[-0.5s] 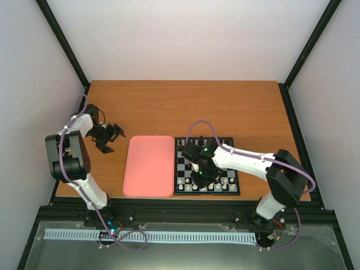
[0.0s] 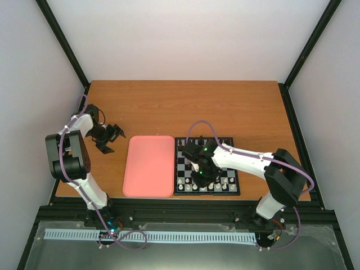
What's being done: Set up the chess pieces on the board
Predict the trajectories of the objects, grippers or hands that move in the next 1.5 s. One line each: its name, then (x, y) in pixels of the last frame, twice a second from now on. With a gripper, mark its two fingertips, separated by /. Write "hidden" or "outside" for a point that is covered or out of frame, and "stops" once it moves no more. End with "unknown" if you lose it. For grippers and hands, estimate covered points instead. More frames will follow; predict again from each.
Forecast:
robot's left gripper: (114, 152)/(126, 137) (114, 152)/(126, 137) (109, 145)/(123, 130) (106, 141)/(121, 127)
robot's right gripper: (202, 186)/(205, 184) (192, 177)/(203, 171) (187, 154)/(206, 147) (186, 146)/(205, 139)

